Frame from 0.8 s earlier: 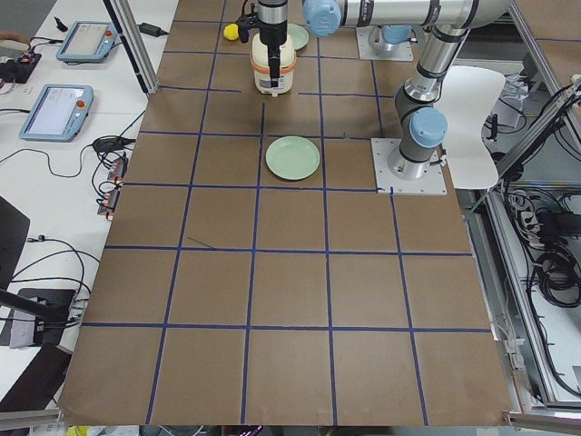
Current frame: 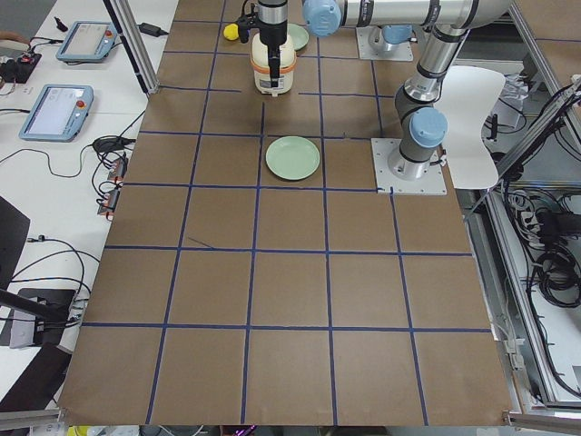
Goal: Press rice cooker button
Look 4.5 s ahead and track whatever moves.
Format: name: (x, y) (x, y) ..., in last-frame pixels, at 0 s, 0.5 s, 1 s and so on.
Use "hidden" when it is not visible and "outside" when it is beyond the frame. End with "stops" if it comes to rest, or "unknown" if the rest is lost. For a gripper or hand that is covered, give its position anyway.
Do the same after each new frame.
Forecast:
white rice cooker lid: (273, 48) (273, 48) (273, 48) (273, 48) (273, 48) (273, 48) (273, 48) (274, 48) (282, 38) (288, 33)

